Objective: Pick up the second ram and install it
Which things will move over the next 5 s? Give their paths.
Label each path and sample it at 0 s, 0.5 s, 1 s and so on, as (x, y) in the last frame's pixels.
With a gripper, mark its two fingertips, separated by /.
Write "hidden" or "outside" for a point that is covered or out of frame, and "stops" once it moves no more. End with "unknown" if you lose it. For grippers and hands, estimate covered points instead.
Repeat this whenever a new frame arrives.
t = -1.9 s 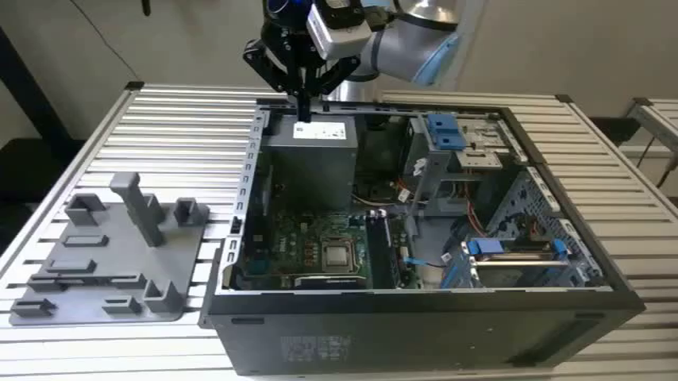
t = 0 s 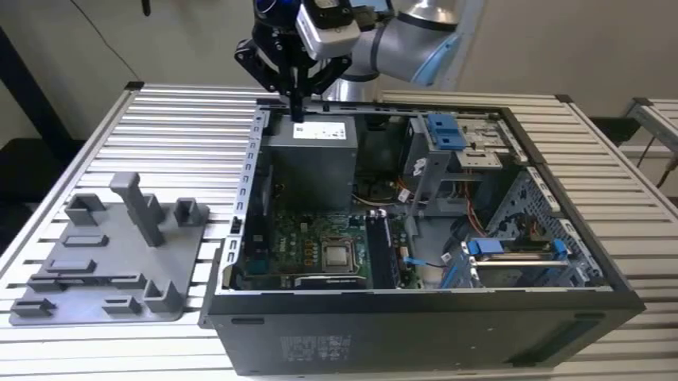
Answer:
gripper: (297, 117)/(297, 117) (293, 117)/(292, 117) (288, 117)/(288, 117) (284, 117)/(283, 117) (277, 117)/(277, 117) (271, 117)/(270, 117) (265, 117)/(264, 117) (256, 117)/(256, 117) (245, 117)/(245, 117) (235, 117)/(235, 117) (229, 117)/(228, 117)

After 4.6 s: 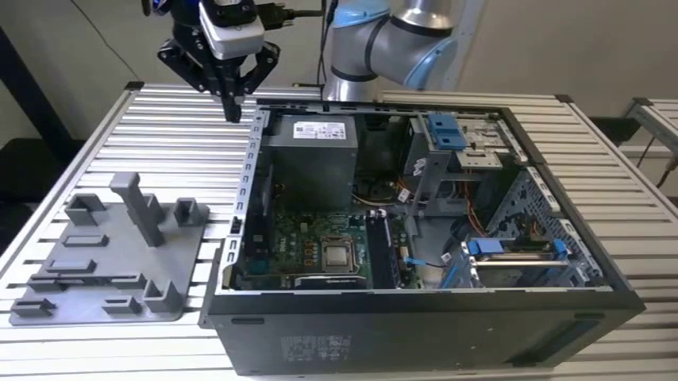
gripper: (234, 117)/(233, 117) (227, 117)/(226, 117) (219, 118)/(218, 118) (212, 118)/(211, 118) (205, 118)/(205, 118) (196, 118)/(196, 118) (186, 118)/(186, 118) (176, 119)/(175, 119) (164, 120)/(163, 120) (150, 121)/(150, 121) (137, 121)/(137, 121)

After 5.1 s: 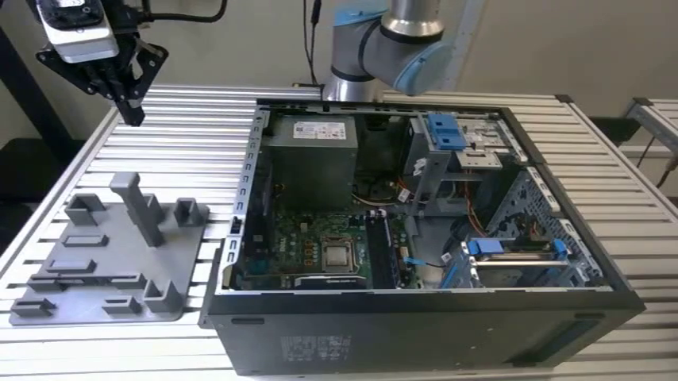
gripper: (135, 121)/(134, 121) (121, 122)/(121, 122) (109, 122)/(108, 122) (98, 122)/(98, 122) (87, 122)/(87, 122) (78, 123)/(78, 123) (78, 123)/(77, 123) (78, 125)/(77, 125) (75, 132)/(74, 132) (68, 143)/(68, 143) (63, 153)/(63, 153)

